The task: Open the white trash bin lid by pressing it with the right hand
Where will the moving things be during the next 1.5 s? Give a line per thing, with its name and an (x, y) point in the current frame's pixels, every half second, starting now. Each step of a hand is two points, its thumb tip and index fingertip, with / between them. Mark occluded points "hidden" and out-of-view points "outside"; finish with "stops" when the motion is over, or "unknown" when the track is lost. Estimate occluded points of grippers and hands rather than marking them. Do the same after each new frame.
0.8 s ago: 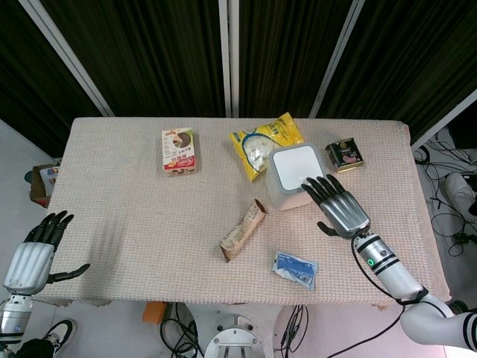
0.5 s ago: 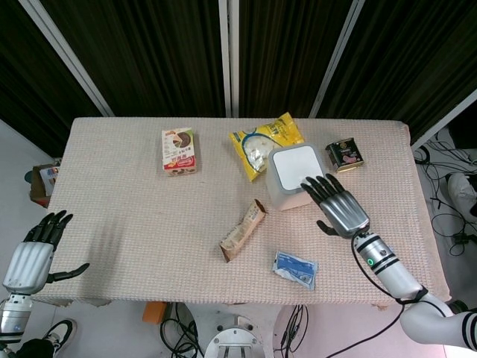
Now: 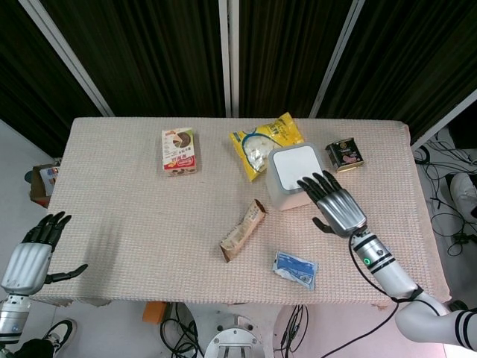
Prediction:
white trash bin lid: (297, 167) (297, 167) (298, 165) (295, 148)
right robot hand: (313, 219)/(297, 181) (311, 217)/(295, 179) (310, 214)/(296, 175) (362, 229)/(357, 187)

